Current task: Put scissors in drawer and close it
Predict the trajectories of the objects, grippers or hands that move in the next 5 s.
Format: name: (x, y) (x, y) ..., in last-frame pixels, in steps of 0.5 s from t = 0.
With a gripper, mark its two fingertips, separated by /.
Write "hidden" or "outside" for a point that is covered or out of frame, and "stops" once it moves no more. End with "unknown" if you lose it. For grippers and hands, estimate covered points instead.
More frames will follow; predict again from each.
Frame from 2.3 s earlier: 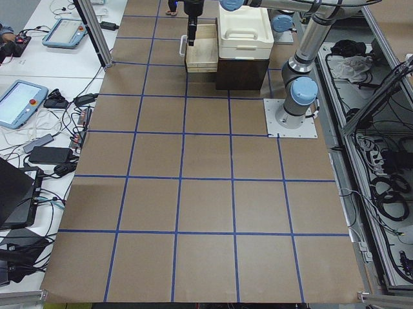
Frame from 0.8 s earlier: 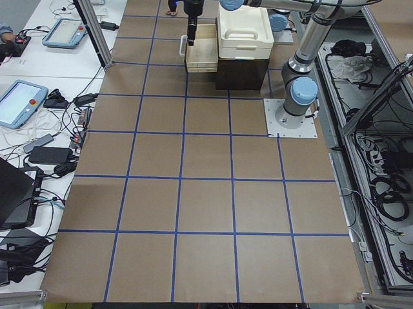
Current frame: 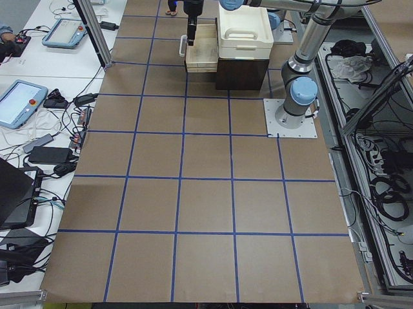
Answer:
robot's right gripper: outside outside outside outside (182, 1)/outside (180, 4)/(169, 1) (180, 6)/(169, 4) (180, 7)/(170, 5) (180, 8)/(170, 6) (180, 9)/(172, 8) (178, 7)/(174, 7)

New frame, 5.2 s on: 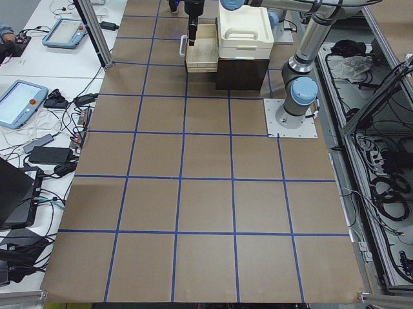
orange-handled scissors: (172, 7) hidden hidden hidden (185, 8) (192, 20) (199, 30) (201, 37) (202, 43) (202, 48) (202, 50)
robot's left gripper: (191, 46)/(192, 33) (192, 46)/(193, 33) (192, 46)/(193, 33) (192, 46)/(193, 33) (192, 46)/(193, 33) (192, 46)/(193, 33) (192, 46)/(193, 33) (192, 46)/(193, 33) (192, 46)/(193, 33) (192, 47)/(192, 34) (185, 50)/(185, 37)
robot's right gripper: (178, 5)/(173, 5) outside outside outside (189, 5)/(183, 5) (196, 18)/(190, 19) (203, 30)/(197, 30) (207, 36)/(201, 37) (207, 39)/(200, 39) (208, 34)/(193, 33) (197, 16)/(185, 10)

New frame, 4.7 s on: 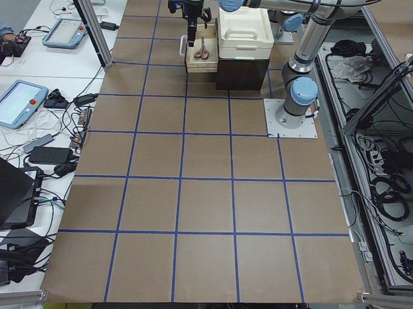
wooden drawer with white handle: (201, 48) (201, 48) (201, 48) (201, 48) (201, 48) (201, 48) (201, 48) (201, 48) (201, 48) (204, 48) (210, 48)
robot's left gripper: (191, 47)/(192, 34) (180, 49)/(179, 36) (178, 44)/(176, 32) (172, 43)/(170, 32) (170, 49)/(168, 39) (171, 55)/(170, 44) (170, 57)/(170, 46) (172, 59)/(173, 49) (175, 60)/(176, 50) (180, 58)/(181, 48) (186, 52)/(186, 41)
robot's right gripper: (205, 29)/(190, 27) (194, 9)/(184, 3) outside outside outside outside outside stops

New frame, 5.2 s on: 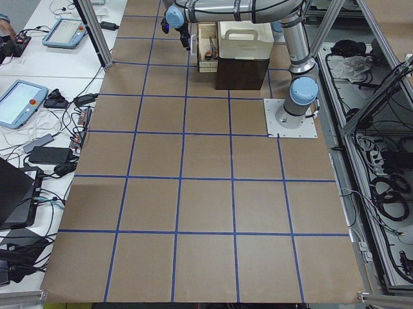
wooden drawer with white handle: (213, 48) (214, 48) (215, 48) (222, 48) (228, 48) stops
robot's left gripper: (189, 50)/(189, 39) (188, 51)/(188, 40) (184, 54)/(185, 44) (198, 54)/(197, 43) (210, 52)/(210, 42) (206, 46)/(205, 36) (206, 35)/(205, 24) (201, 40)/(202, 27) (189, 41)/(189, 28) stops

